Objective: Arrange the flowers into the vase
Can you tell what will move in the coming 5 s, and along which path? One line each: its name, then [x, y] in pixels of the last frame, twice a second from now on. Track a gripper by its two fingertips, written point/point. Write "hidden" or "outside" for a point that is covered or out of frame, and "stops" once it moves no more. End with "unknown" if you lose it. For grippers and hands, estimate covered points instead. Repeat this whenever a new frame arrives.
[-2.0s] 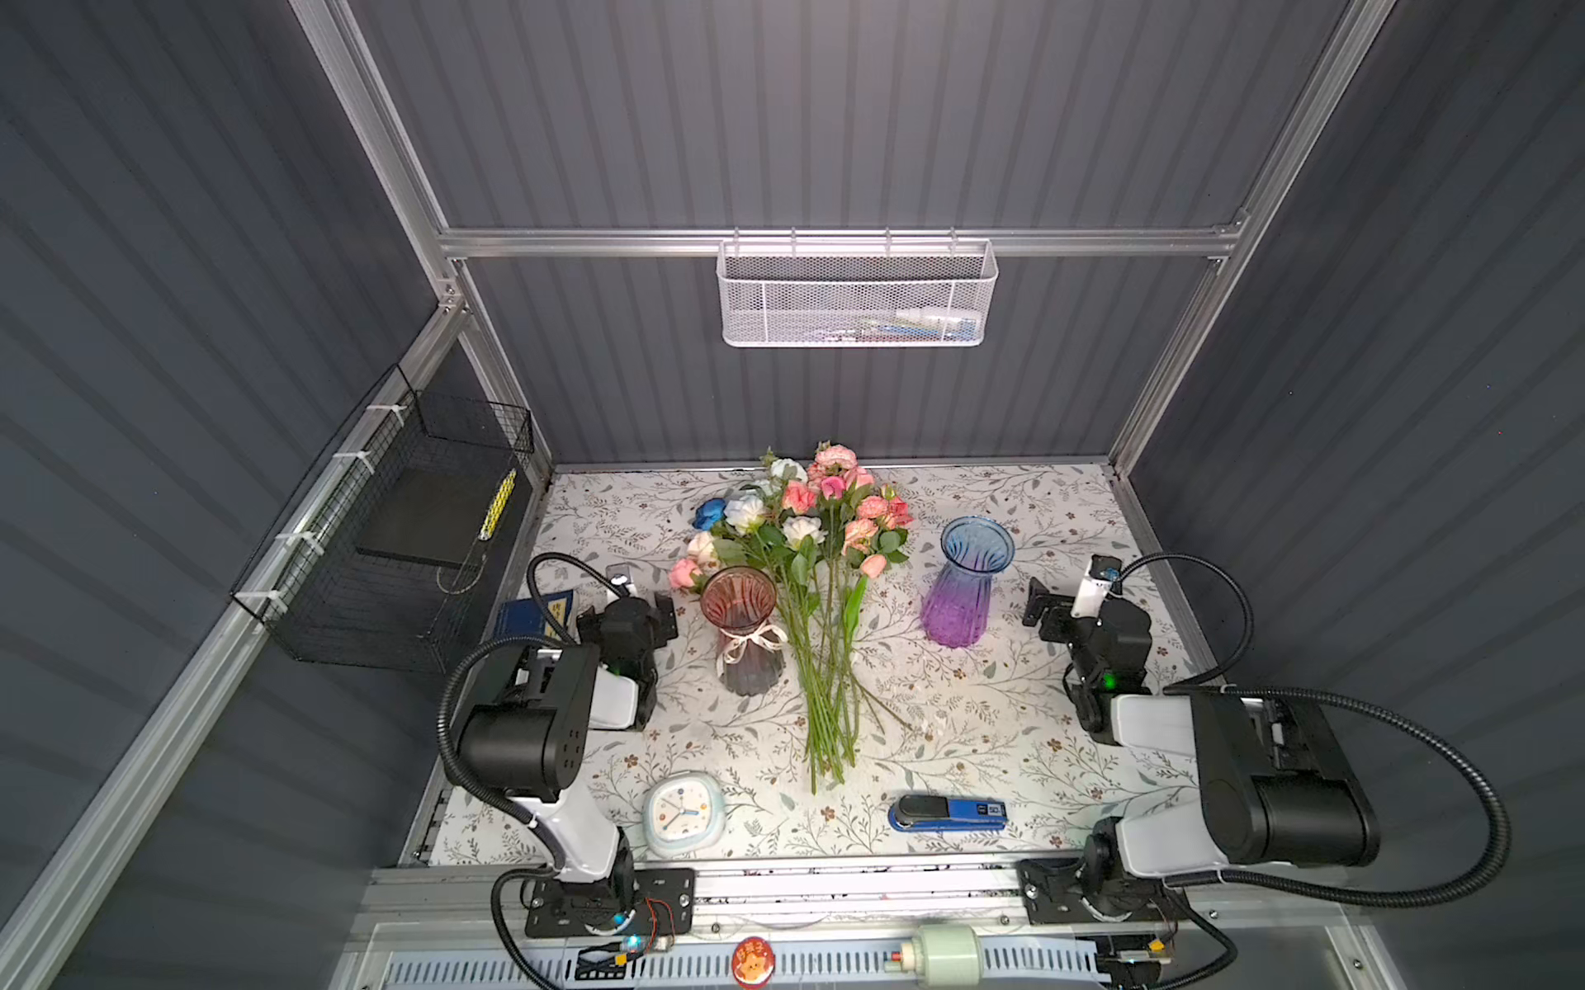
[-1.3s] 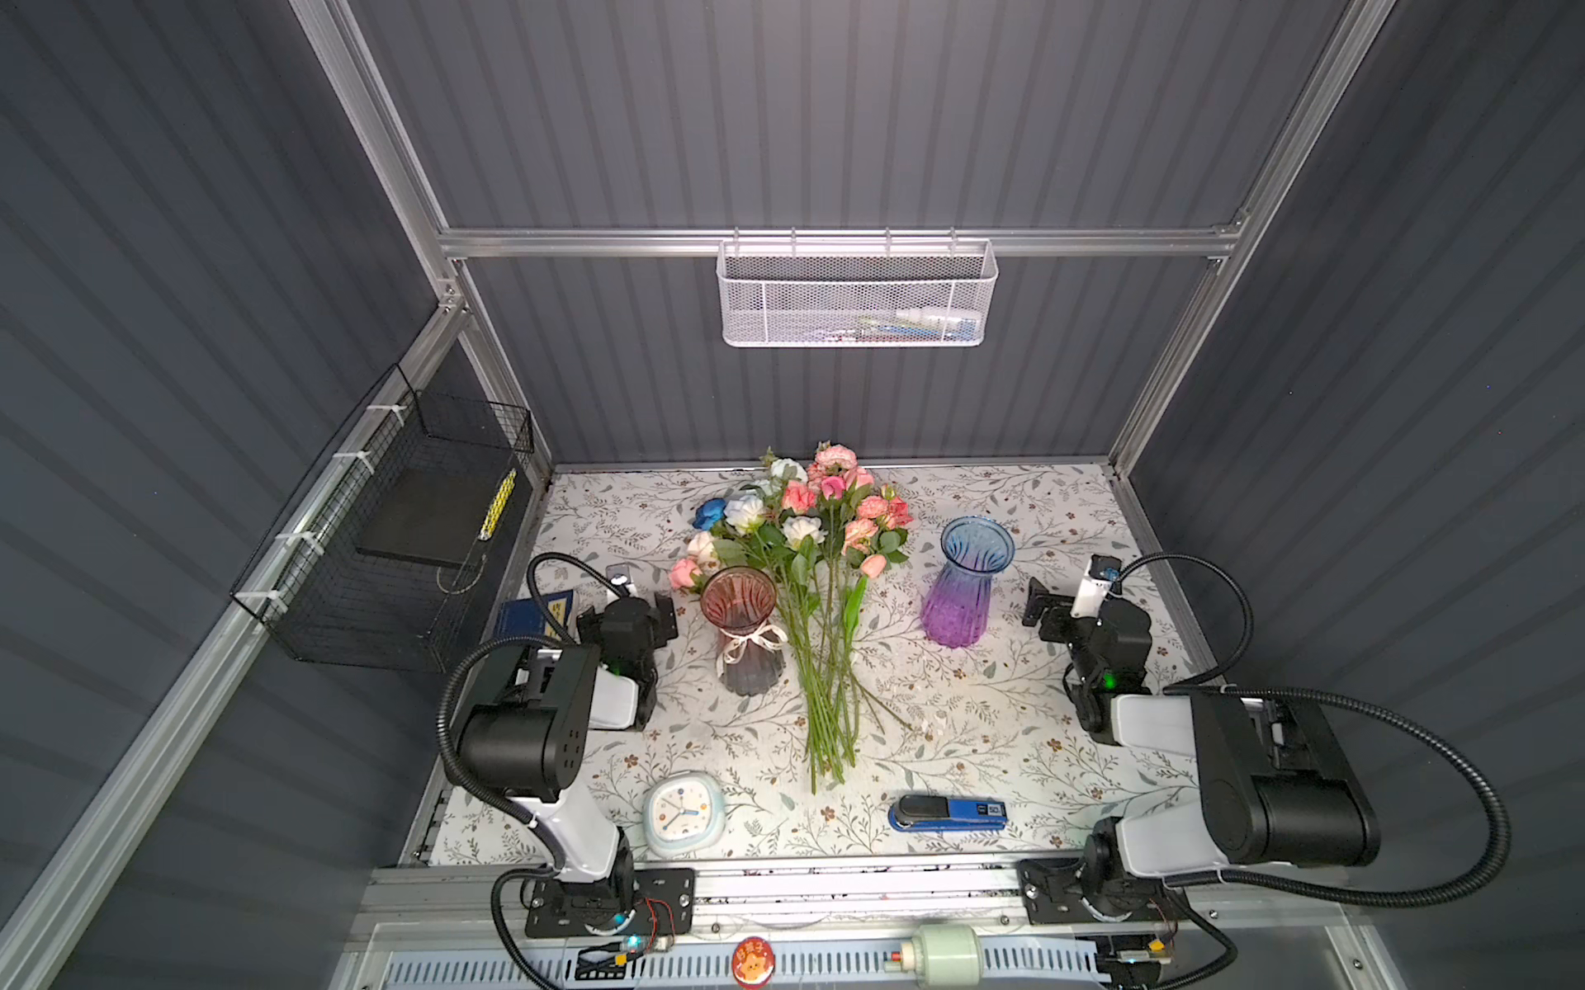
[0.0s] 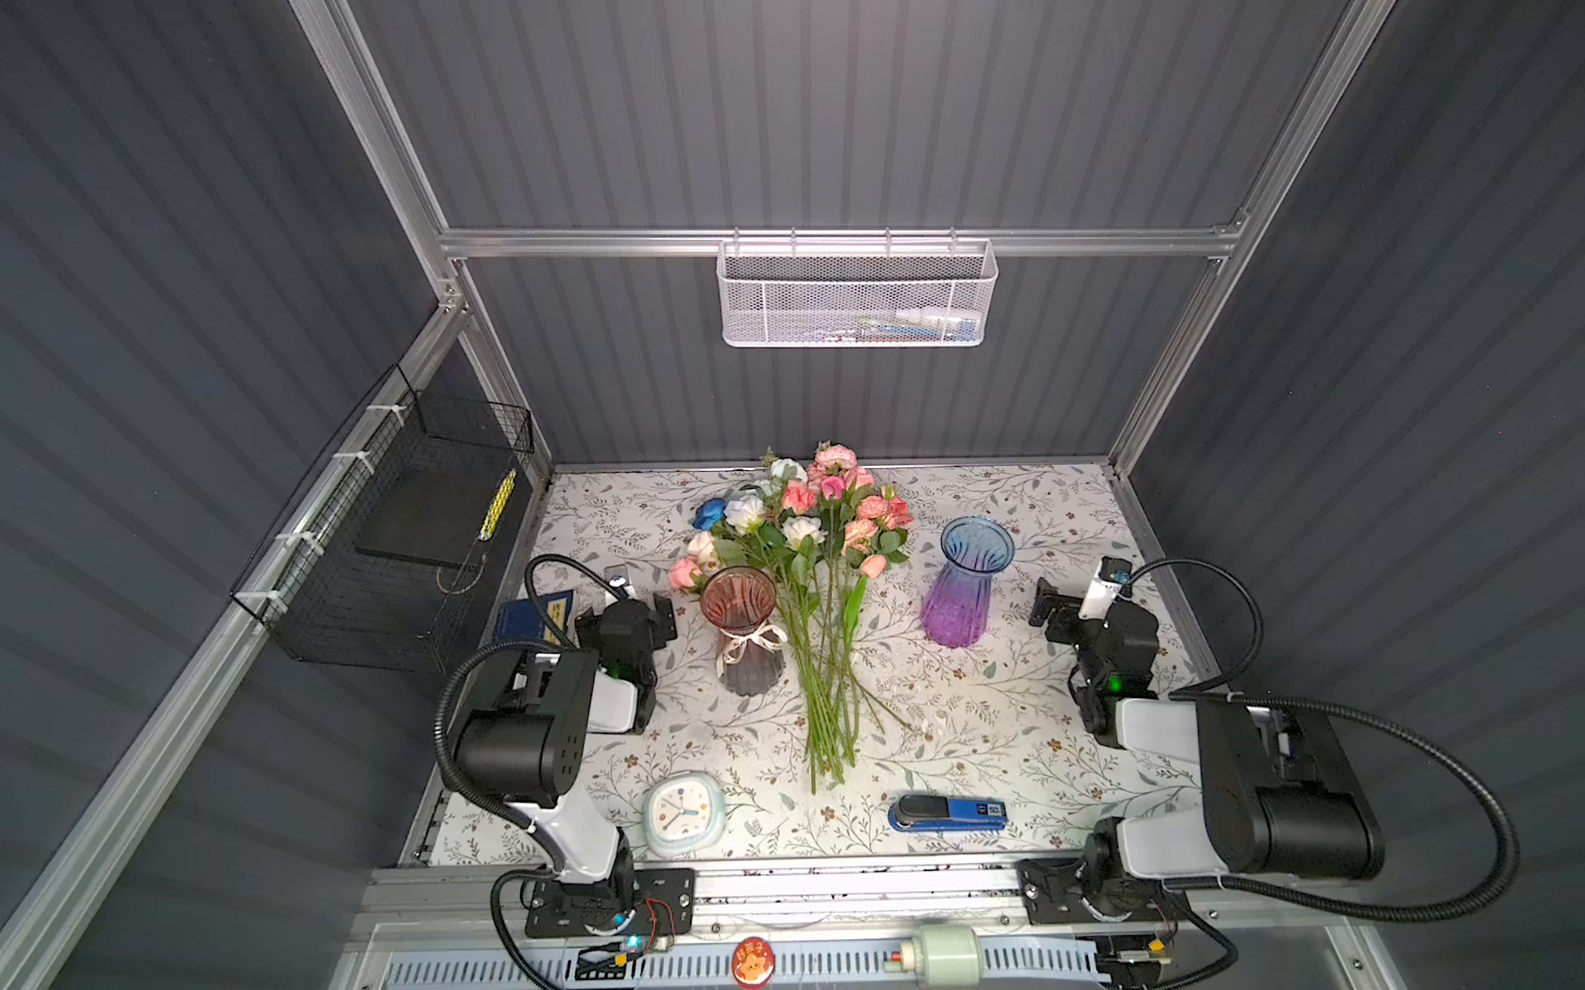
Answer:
blue-purple glass vase: [966, 582] [966, 582] [966, 582] [966, 582] [966, 582] [968, 576] [1004, 573] [1020, 572] stops
left gripper: [622, 589]/[669, 596] [602, 557]/[641, 559] [631, 527]/[666, 554] [653, 528]/[686, 559] [675, 529]/[705, 563] [686, 532]/[716, 567] [684, 536]/[716, 569] [684, 537]/[716, 572] [686, 540]/[718, 577] stops
right gripper: [1033, 621]/[1043, 579] [1072, 589]/[1097, 552] [1085, 589]/[1109, 562] [1044, 573]/[1065, 544] [1004, 556]/[1021, 527] [995, 547]/[1005, 527] [1029, 543]/[1043, 522] [1033, 537]/[1055, 500] [892, 611]/[884, 569] [822, 683]/[807, 646] [815, 705]/[796, 671]

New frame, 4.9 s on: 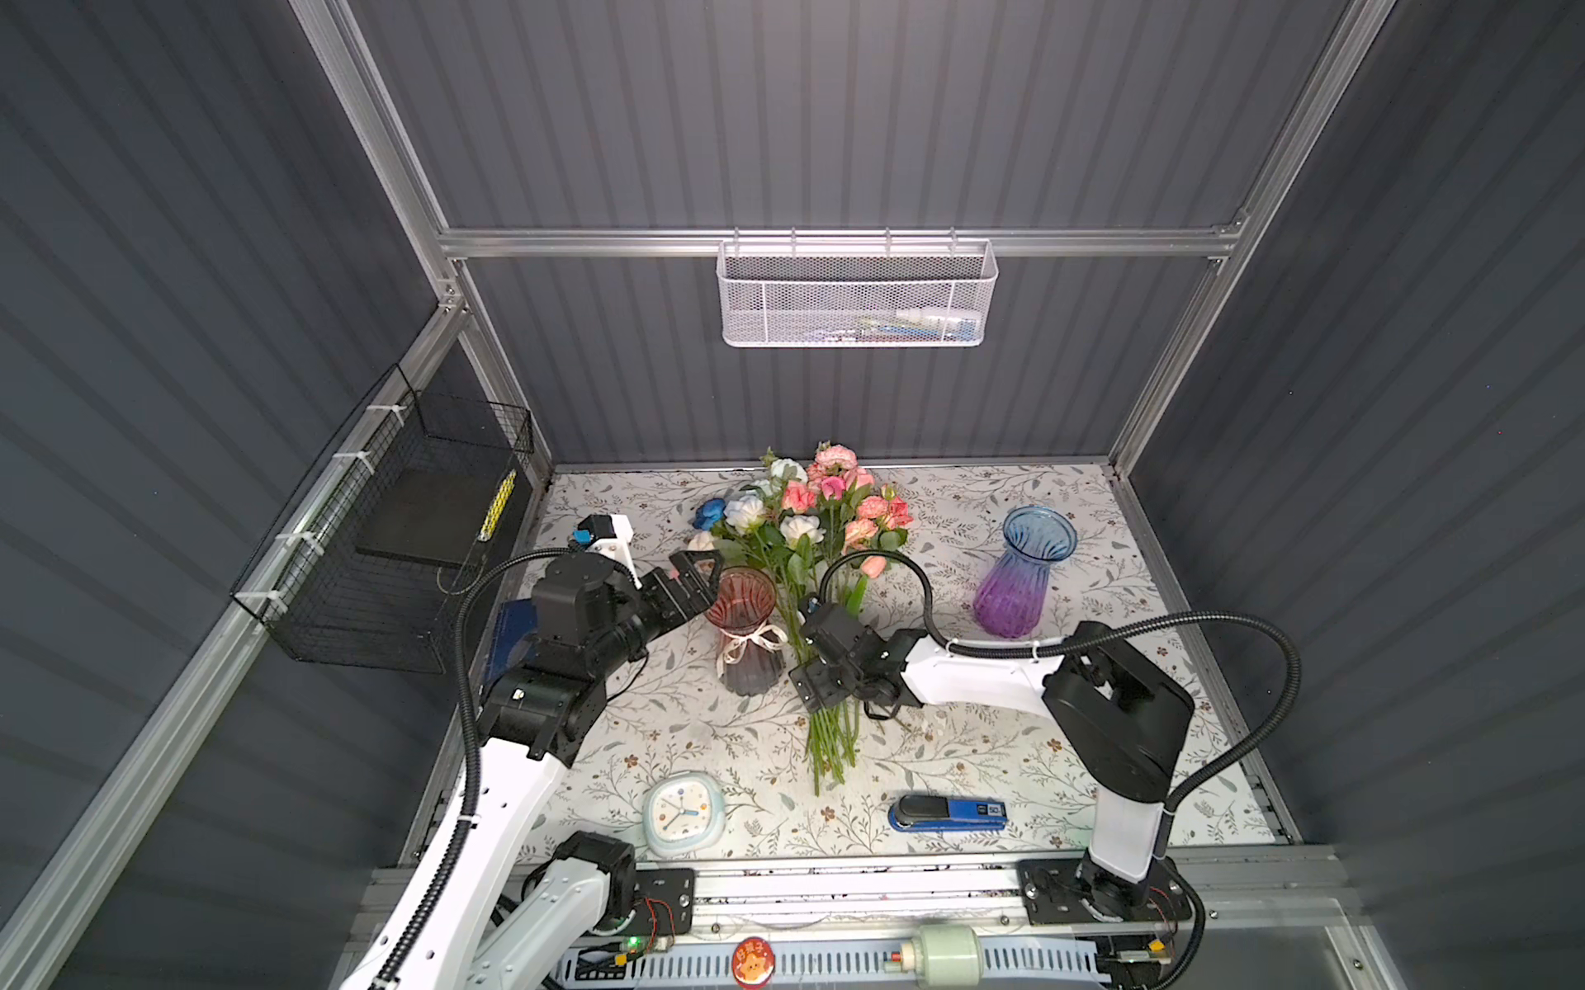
dark red glass vase with ribbon: [743, 631] [743, 631] [743, 631] [743, 631] [743, 631] [748, 629] [753, 626] [794, 626] [808, 628] stops
bunch of mostly pink flowers: [820, 577] [827, 571] [858, 563] [879, 564] stops
white rose: [812, 609] [827, 603] [863, 593] [871, 592] [872, 592] [872, 592] [872, 592] [872, 592] [872, 592] [870, 592] [874, 566]
pale blue-white flower spray with bud: [795, 564] [806, 559] [841, 551] [856, 549] stops
large white rose: [783, 589] [801, 582] [838, 573] stops
pale peach rose: [830, 574] [837, 570] [868, 565] [883, 564] stops
single pink rose: [748, 614] [763, 608] [813, 584] [807, 601] [801, 610] stops
left gripper: [686, 549]/[718, 582] [686, 551]/[718, 582] [686, 552]/[718, 582] [686, 550]/[718, 582] [699, 562]/[720, 579] [708, 576]/[725, 588] [720, 581]/[735, 594] [760, 579]/[775, 592] [745, 572]/[770, 584] [726, 576]/[756, 587] [715, 579]/[747, 587]
right gripper: [812, 708]/[792, 673] [833, 684]/[819, 656] [864, 665]/[856, 643] [865, 657]/[864, 615] [867, 643]/[856, 603] [867, 646]/[852, 604] [846, 630]/[831, 597] [898, 629]/[885, 594] [885, 634]/[874, 603] [876, 629]/[871, 611] [888, 612]/[886, 600]

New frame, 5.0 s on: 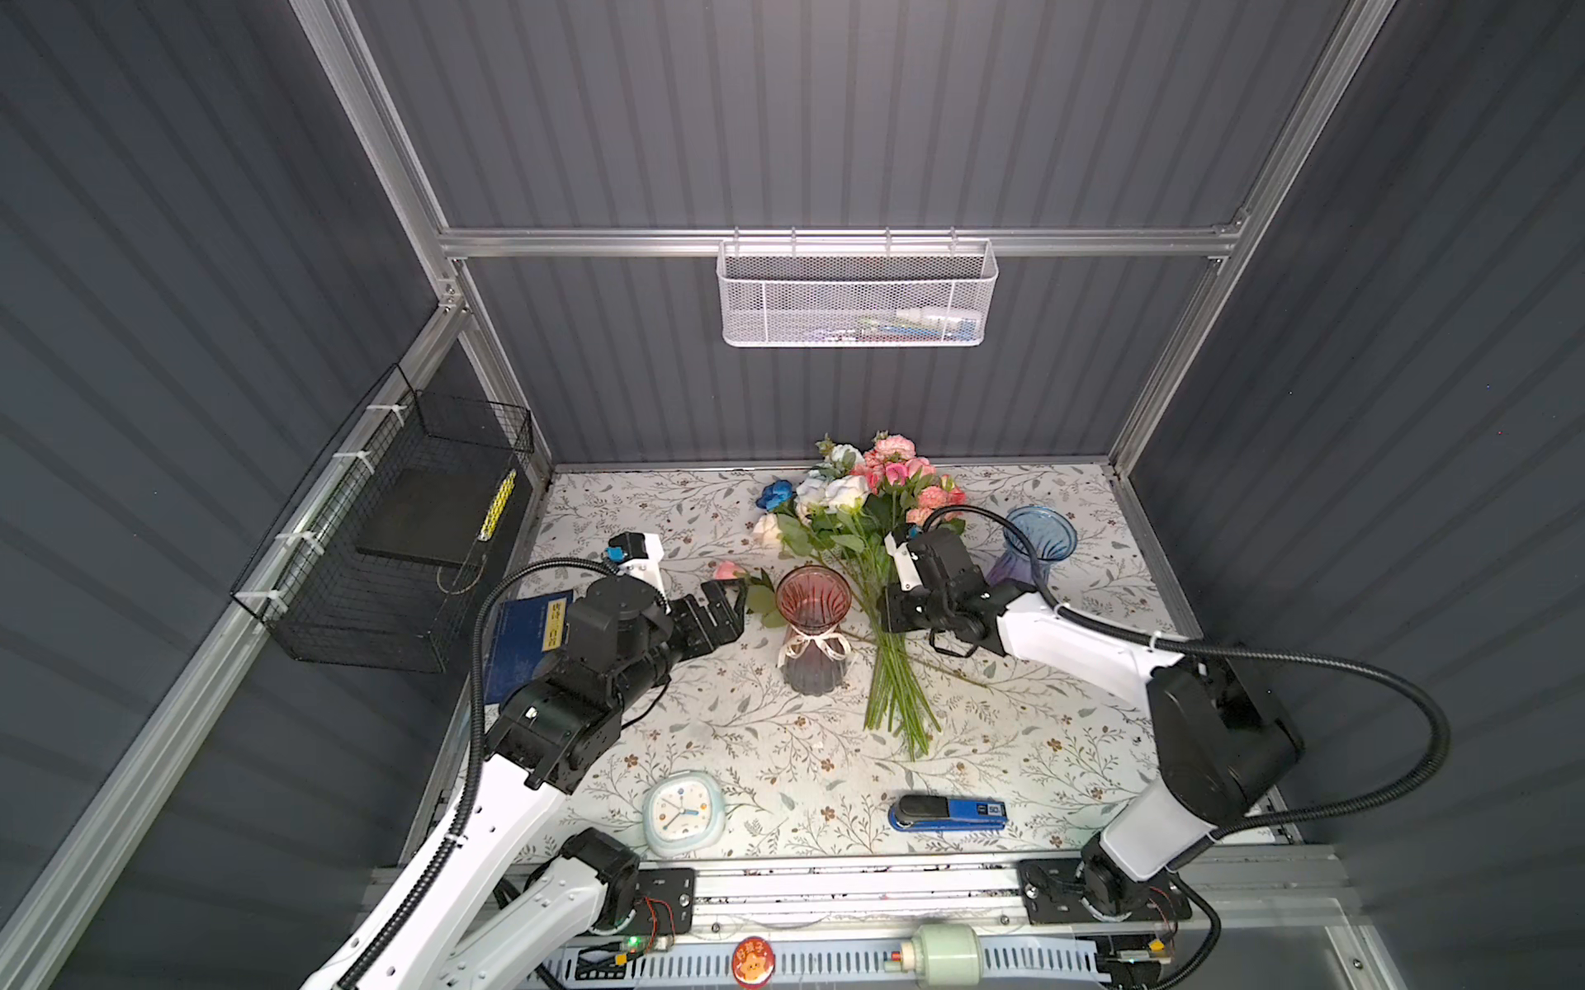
white rose: [872, 572] [909, 485] [832, 346] [778, 463] [783, 515] stops
pale blue-white flower spray with bud: [857, 549] [857, 549] [857, 549] [857, 549] [857, 549] [857, 549] [857, 549] [857, 549] [859, 545] [872, 524] [884, 503]
left gripper: [716, 579]/[748, 587] [706, 584]/[738, 587] [701, 592]/[736, 592] [696, 599]/[733, 596] [691, 609]/[728, 606] [696, 616]/[733, 614] [703, 621]/[738, 619] stops
right gripper: [887, 616]/[884, 604] [914, 552]/[909, 540] [830, 431]/[827, 418] [795, 522]/[792, 510] [802, 594]/[790, 549] [877, 579]/[921, 554] [887, 623]/[904, 592] [882, 629]/[884, 597] [870, 605]/[867, 579] [885, 601]/[883, 579] [900, 596]/[898, 579]

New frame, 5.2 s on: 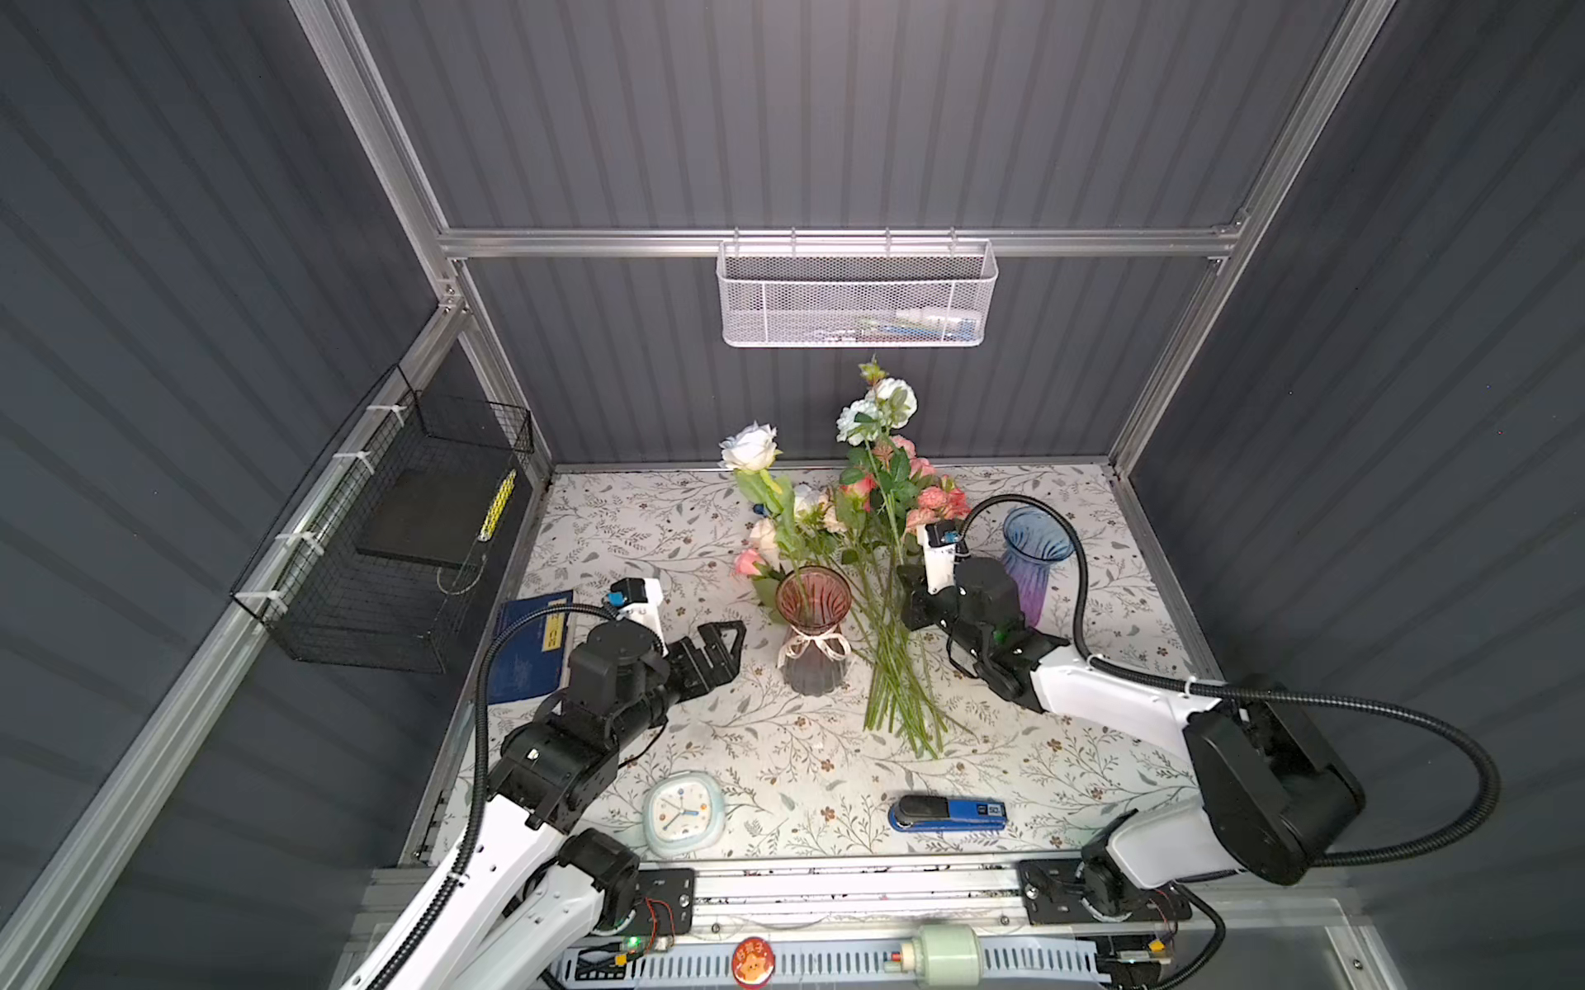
pale blue-white flower spray with bud: [889, 495] [919, 450] [901, 361] [746, 437] [712, 413] [697, 315] [724, 313] [746, 437] [729, 450] stops
left gripper: [711, 624]/[745, 624] [708, 616]/[743, 614] [745, 570]/[782, 588] [768, 551]/[800, 573] [781, 536]/[788, 543] [774, 460]/[779, 468] [785, 437]/[790, 444] [771, 511]/[787, 520] [706, 496]/[766, 510] [669, 525]/[730, 534] [662, 594]/[717, 599]
right gripper: [906, 594]/[904, 579] [929, 557]/[926, 544] [907, 546]/[911, 538] [805, 594]/[810, 584] [798, 615]/[820, 593] [869, 621]/[903, 586] [923, 613]/[960, 582] [913, 617]/[958, 582] [913, 614]/[960, 584] [910, 614]/[944, 600] [867, 637]/[880, 612]

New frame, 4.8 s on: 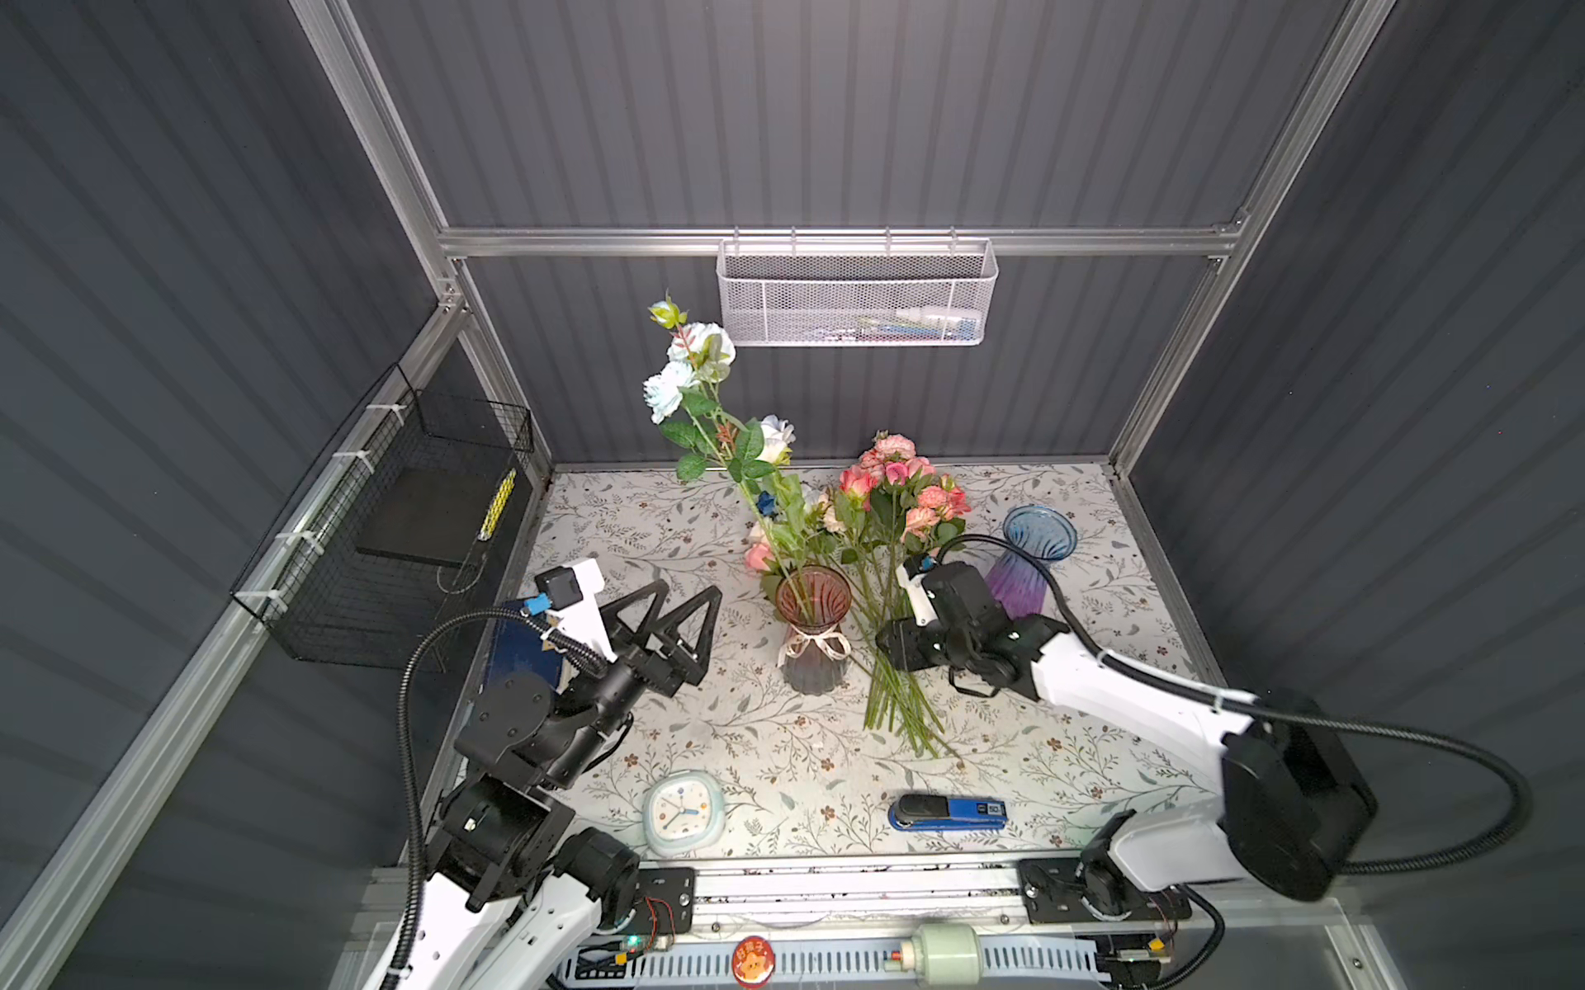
large white rose: [847, 582] [847, 582] [847, 579] [867, 535] [941, 448] [893, 428] [844, 408] [813, 432] [805, 480] stops
left gripper: [664, 582]/[718, 589] [659, 614]/[716, 614] [661, 616]/[718, 616] [664, 616]/[721, 614] [669, 611]/[723, 609] [672, 613]/[727, 613] [676, 615]/[731, 616] [679, 617]/[732, 620] stops
right gripper: [879, 643]/[896, 619] [849, 626]/[854, 601] [854, 621]/[854, 609] [884, 594]/[882, 582] [931, 530]/[931, 517] [881, 514]/[883, 503] [830, 499]/[834, 489] [802, 512]/[808, 502] [802, 557]/[844, 540] [874, 601]/[921, 589] [882, 634]/[896, 609]

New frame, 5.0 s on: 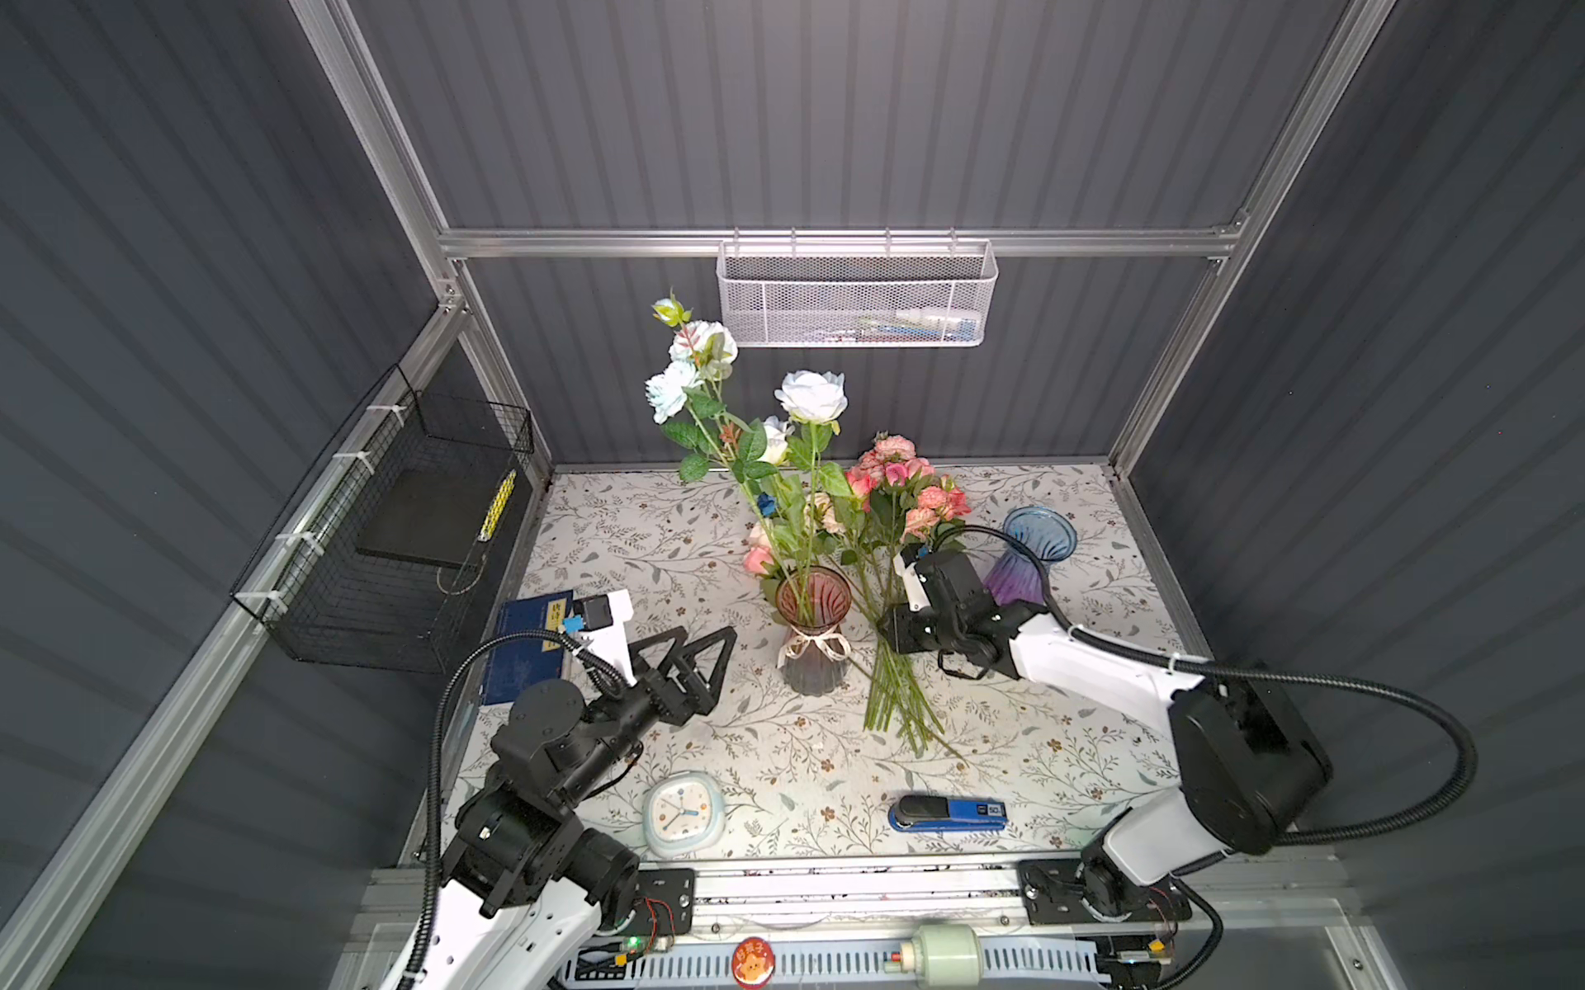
pale peach rose: [884, 564] [884, 564] [884, 564] [896, 560] [919, 549] [952, 518] [922, 493] [792, 459] [782, 440] [778, 411] [774, 382]
left gripper: [684, 629]/[736, 629] [681, 631]/[733, 631] [679, 631]/[731, 631] [681, 632]/[731, 632] [681, 633]/[733, 633] [695, 619]/[745, 628] [787, 591]/[813, 621] [813, 582]/[827, 615] [816, 575]/[824, 585] [812, 528]/[821, 538] [808, 482]/[818, 492]
right gripper: [882, 634]/[896, 609] [869, 591]/[874, 565] [869, 590]/[870, 570] [888, 585]/[888, 573] [922, 582]/[922, 570] [944, 553]/[947, 543] [911, 562]/[918, 553] [796, 536]/[805, 526] [796, 532]/[823, 521] [874, 557]/[904, 538] [953, 582]/[984, 556]

